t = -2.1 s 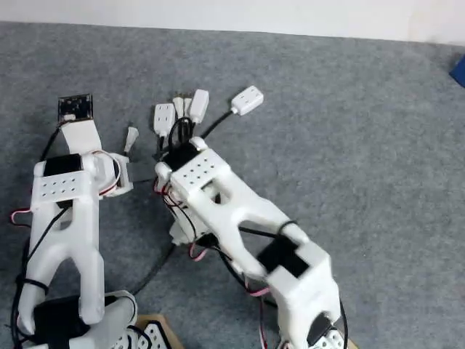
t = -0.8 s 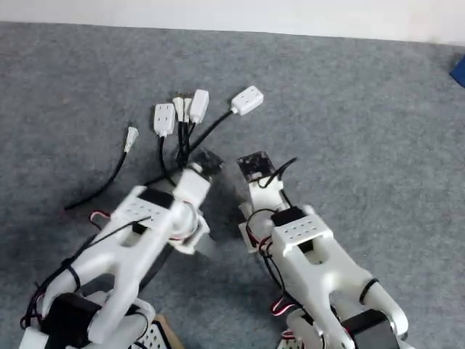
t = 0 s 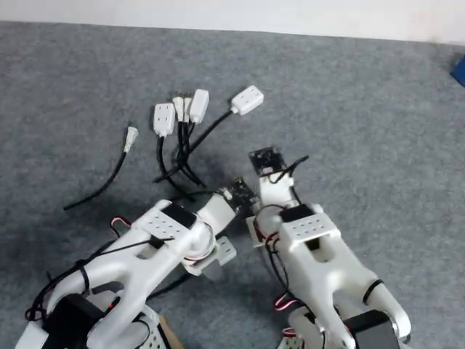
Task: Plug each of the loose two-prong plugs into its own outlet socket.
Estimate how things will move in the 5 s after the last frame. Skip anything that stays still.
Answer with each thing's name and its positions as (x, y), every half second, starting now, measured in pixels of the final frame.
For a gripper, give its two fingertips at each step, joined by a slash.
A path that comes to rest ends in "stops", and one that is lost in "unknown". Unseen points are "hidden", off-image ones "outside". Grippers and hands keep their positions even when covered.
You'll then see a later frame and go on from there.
white outlet socket with black cord: (217, 254) hidden hidden (183, 282) (184, 278) (185, 276) (185, 276) hidden hidden hidden (203, 244)
white two-prong plug with black cord: (256, 206) (261, 204) (266, 204) (266, 207) (266, 209) (265, 209) (265, 209) (266, 209) hidden hidden hidden
left gripper: (217, 280)/(202, 256) (201, 266)/(191, 245) (185, 259)/(180, 240) (175, 282)/(172, 260) (170, 292)/(170, 265) (174, 295)/(173, 262) (184, 292)/(181, 262) (185, 270)/(184, 245) (192, 251)/(192, 227) (198, 258)/(201, 228) (202, 260)/(206, 223)
right gripper: (258, 220)/(269, 216) (262, 217)/(272, 214) (265, 216)/(275, 212) (265, 219)/(276, 215) (264, 220)/(275, 217) (264, 221)/(275, 217) (264, 221)/(275, 217) (264, 221)/(275, 217) (270, 222)/(281, 217) (282, 212)/(292, 206) (294, 203)/(302, 195)

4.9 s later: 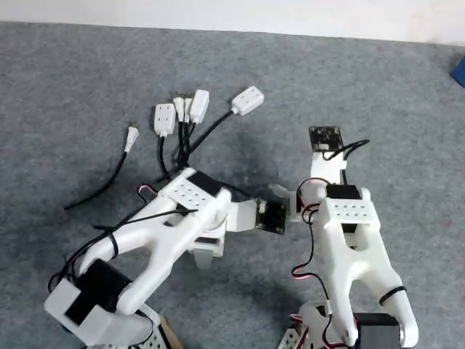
white two-prong plug with black cord: (280, 191) (285, 197) (278, 210) hidden hidden hidden hidden hidden hidden hidden hidden
left gripper: (203, 269)/(207, 231) (205, 219)/(192, 182) (198, 193)/(167, 168) (186, 188)/(149, 173) (174, 184)/(136, 173) (164, 180)/(125, 172) (165, 178)/(126, 167) (167, 174)/(124, 154) (165, 176)/(107, 163) (174, 199)/(121, 187) (170, 207)/(121, 188)
right gripper: (294, 203)/(302, 195) (293, 208)/(302, 201) (277, 212)/(289, 207) (267, 214)/(279, 209) (267, 216)/(278, 211) (267, 218)/(278, 214) (259, 216)/(270, 211) (220, 195)/(230, 187) (196, 188)/(205, 180) (198, 219)/(208, 210) (203, 235)/(213, 226)

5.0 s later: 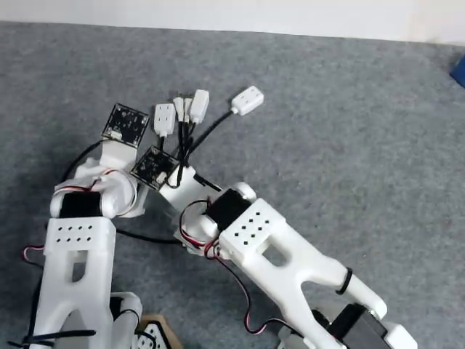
white outlet socket with black cord: (203, 244) (203, 244) (203, 244) (203, 244) (203, 244) (203, 244) (202, 243) (200, 243) (197, 243) (194, 243) (193, 241)
left gripper: (170, 207)/(121, 188) (177, 220)/(126, 198) (174, 214)/(121, 196) (158, 206)/(102, 199) (134, 206)/(78, 212) (129, 213)/(76, 219) (127, 214)/(75, 221) (127, 214)/(75, 221) (127, 215)/(74, 222) (126, 217)/(73, 222) (133, 221)/(79, 221)
right gripper: (203, 235)/(213, 226) (208, 236)/(217, 227) (218, 231)/(226, 222) (224, 234)/(226, 223) (225, 237)/(221, 226) (224, 235)/(218, 225) (221, 231)/(214, 222) (216, 229)/(209, 221) (213, 230)/(205, 222) (211, 233)/(203, 223) (206, 229)/(199, 213)

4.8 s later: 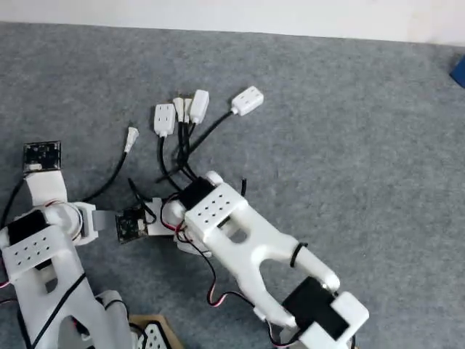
white outlet socket with black cord: (193, 242) (193, 240) (195, 230) (197, 225) (197, 225) (197, 225) (209, 222) (174, 182) (133, 171) stops
white two-prong plug with black cord: hidden (209, 223) (211, 213) (212, 206) (212, 206) (212, 206) (221, 203) (187, 165) (154, 162) stops
left gripper: (126, 220)/(73, 222) (144, 224)/(87, 219) (169, 250)/(117, 225) (199, 259)/(165, 217) (203, 250)/(187, 209) (189, 243)/(189, 209) (196, 236)/(198, 210) (157, 188)/(163, 167) (22, 156)/(13, 116) (88, 179)/(87, 141) (119, 193)/(120, 153)
right gripper: (209, 234)/(201, 222) (201, 221)/(197, 200) (242, 170)/(259, 155) (271, 180)/(297, 171) (272, 208)/(294, 200) stops

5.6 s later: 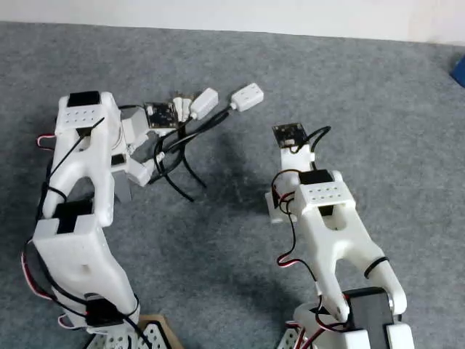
left gripper: (126, 203)/(126, 158) (129, 186)/(131, 157) (142, 188)/(140, 157) (135, 188)/(134, 160) outside outside outside outside outside (172, 124)/(136, 102) (191, 125)/(158, 107)
right gripper: (274, 208)/(294, 201) (274, 208)/(294, 201) (274, 208)/(294, 201) (274, 208)/(294, 201) (274, 208)/(294, 201) (274, 208)/(294, 201) (273, 210)/(293, 203) (271, 213)/(291, 206) (274, 202)/(295, 196) (278, 190)/(299, 185) (277, 195)/(298, 191)

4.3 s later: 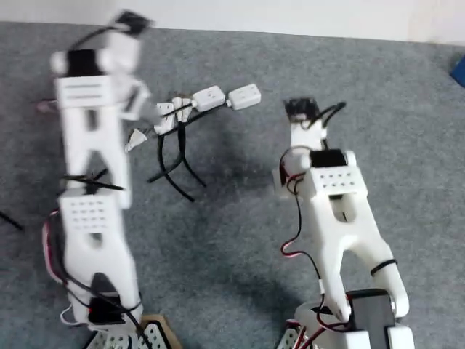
white outlet socket with black cord: (163, 120) hidden (152, 119) hidden (124, 42) (151, 107) (185, 189) (216, 229) (228, 232) stops
white outlet socket with black cord: (208, 99) (208, 99) (204, 100) (215, 94) (212, 90) (210, 88) stops
left gripper: (160, 122)/(122, 99) (191, 126)/(157, 106) (170, 117)/(141, 106) (163, 124)/(142, 112) (136, 71)/(115, 61) (155, 122)/(142, 107) (188, 204)/(185, 181) (209, 243)/(210, 217) (214, 235)/(205, 202) (178, 192)/(147, 172) (124, 152)/(71, 159)
right gripper: (278, 187)/(300, 182) (277, 194)/(298, 190) (276, 195)/(297, 192) (274, 197)/(295, 193) (273, 197)/(294, 193) (283, 198)/(304, 196) (295, 199)/(315, 199) (292, 208)/(321, 206) (287, 214)/(321, 211) (266, 186)/(299, 180) (203, 153)/(234, 142)

